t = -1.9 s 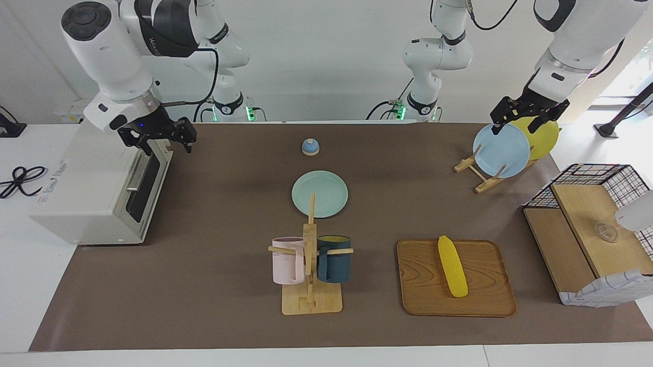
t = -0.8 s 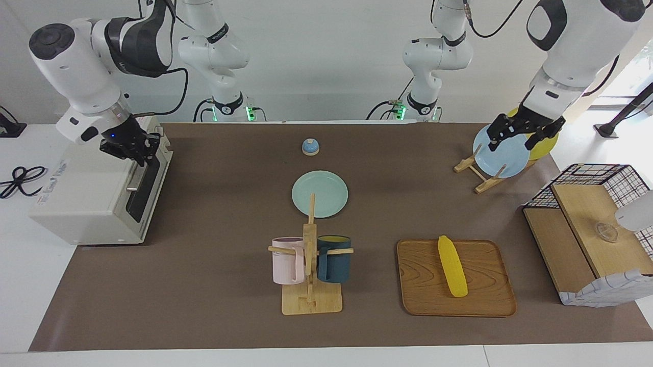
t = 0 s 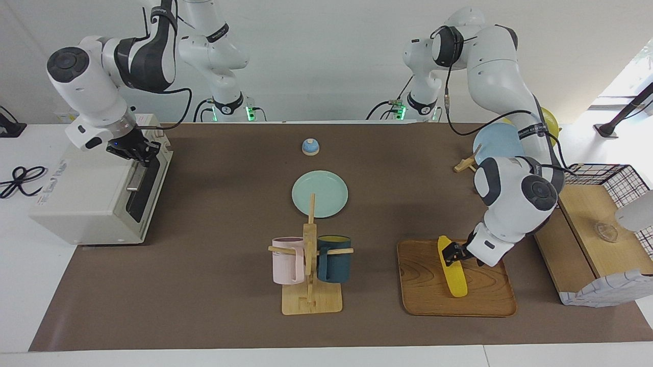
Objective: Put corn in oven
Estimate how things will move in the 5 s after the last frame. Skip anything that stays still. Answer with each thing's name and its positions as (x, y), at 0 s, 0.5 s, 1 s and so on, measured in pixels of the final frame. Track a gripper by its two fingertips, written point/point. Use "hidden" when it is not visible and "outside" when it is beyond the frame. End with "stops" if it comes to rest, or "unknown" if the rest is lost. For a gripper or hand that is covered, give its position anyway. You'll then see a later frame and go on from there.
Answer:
yellow corn cob: (453, 266) (452, 265) (439, 254) (363, 203) (331, 190) (324, 190) (324, 191) (325, 191) (325, 191) (325, 191) (313, 188)
oven door with glass window: (148, 187) (148, 187) (149, 187) (158, 188) (170, 194) (177, 200) stops
robot's left gripper: (451, 264)/(481, 263) (441, 275)/(468, 275) (439, 267)/(455, 265) (354, 206)/(370, 204) (316, 196)/(330, 196) (315, 198)/(330, 197) (330, 194)/(356, 192) (429, 192)/(459, 188) (480, 156)/(511, 154) (480, 144)/(512, 142) (479, 143)/(512, 142)
robot's right gripper: (146, 164)/(146, 165) (136, 165)/(136, 165) (140, 167)/(140, 167) (173, 179)/(173, 179) (198, 195)/(198, 195) (206, 204)/(206, 204) (214, 205)/(214, 205) (254, 196)/(259, 196) (304, 185)/(319, 186) (341, 187)/(356, 186) (342, 191)/(352, 191)

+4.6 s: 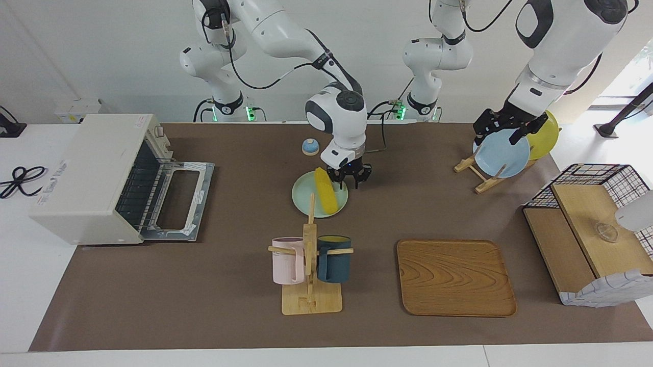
yellow corn cob: (325, 191) (309, 187) (293, 184) (271, 182) (217, 184) (173, 186) (154, 187) stops
light green plate: (319, 194) (308, 190) (296, 187) (277, 184) (218, 183) (173, 182) (152, 182) (146, 185) stops
robot's right gripper: (342, 189)/(355, 189) (342, 191)/(352, 191) (339, 190)/(341, 190) (306, 184)/(307, 184) (246, 184)/(246, 184) (199, 188)/(200, 188) (182, 185)/(183, 186) (172, 187)/(173, 187) (168, 185)/(172, 186) (167, 185)/(175, 186) (173, 187)/(179, 187)

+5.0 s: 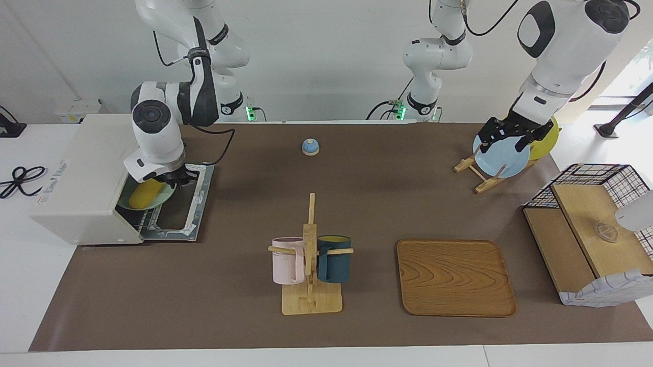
robot's right gripper: (174, 187)/(180, 188) (208, 200)/(209, 200) (213, 204)/(213, 204) (207, 202)/(208, 202) (196, 193)/(196, 193) (178, 184)/(178, 184) (200, 194)/(200, 194) (209, 205)/(209, 205) (210, 206)/(211, 206) (207, 204)/(207, 204) (199, 194)/(199, 194)

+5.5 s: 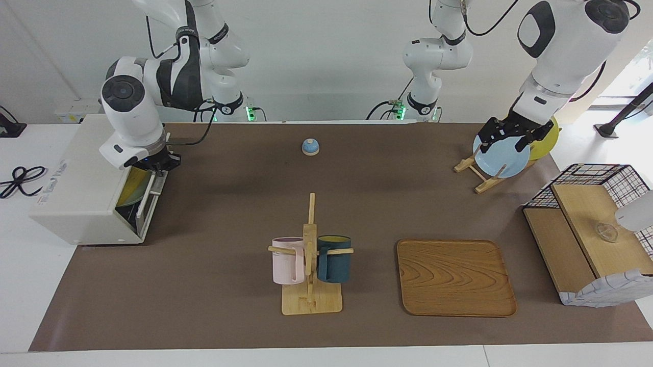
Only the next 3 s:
robot's right gripper: (160, 173)/(160, 173) (149, 153)/(149, 153) (170, 168)/(171, 168) (162, 173)/(162, 173) (154, 168)/(163, 167) (146, 149)/(181, 146) (144, 148)/(181, 146)

